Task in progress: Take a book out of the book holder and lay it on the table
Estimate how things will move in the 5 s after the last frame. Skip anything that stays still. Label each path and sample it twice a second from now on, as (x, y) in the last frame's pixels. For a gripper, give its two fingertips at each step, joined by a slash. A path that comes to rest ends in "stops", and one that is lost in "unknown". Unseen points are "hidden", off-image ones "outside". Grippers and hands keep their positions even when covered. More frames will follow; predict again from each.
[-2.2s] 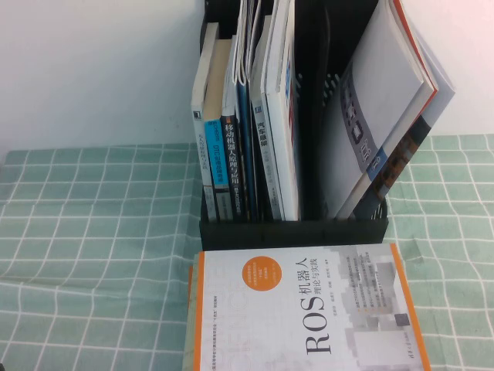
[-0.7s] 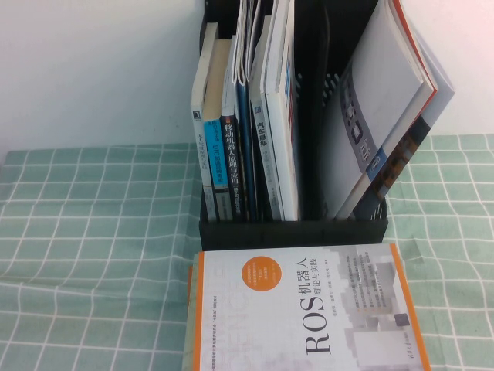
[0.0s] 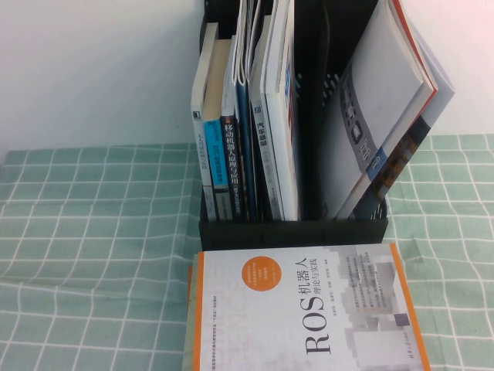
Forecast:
grey robotics brochure with photo cover: (392, 117) (392, 117) (392, 117) (392, 117) (394, 116) (397, 113) (400, 110) (430, 90) (472, 66) hidden (437, 166)
white book with red edge: (374, 111) (374, 111) (374, 111) (374, 111) (364, 107) (355, 104) (350, 102) (358, 105) (374, 110) stops
robot's left gripper: outside (30, 159)/(30, 159) (335, 120)/(335, 120) (448, 110)/(448, 110) (434, 111)/(434, 111) (430, 106)/(430, 106) (427, 101)/(427, 101) (457, 41)/(457, 41) outside (209, 127)/(209, 127) (152, 236)/(152, 236)
robot's right gripper: outside outside outside (492, 135)/outside (474, 150)/outside (422, 133)/(445, 123) (426, 89)/(431, 88) (466, 42)/(467, 42) outside outside (488, 138)/(489, 136)

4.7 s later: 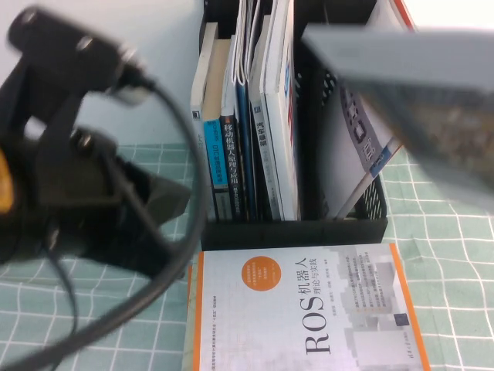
grey robotics brochure with photo cover: (444, 112) (432, 202) (409, 224) (340, 286) (316, 317) (313, 320) stops
robot's left gripper: (190, 189)/(190, 189) (143, 258)/(143, 258) (146, 259)/(146, 259) (149, 269)/(149, 269) (154, 296)/(154, 296) (151, 312)/(151, 312) (162, 315)/(163, 315) (144, 278)/(144, 278) (159, 245)/(159, 245) (173, 298)/(173, 298) (147, 294)/(147, 294)
robot's right gripper: outside (465, 153)/(466, 150) (368, 197)/(369, 195) (260, 276)/(260, 274) (211, 343)/(211, 341) outside/(180, 359) (184, 348)/(184, 344) outside outside outside outside

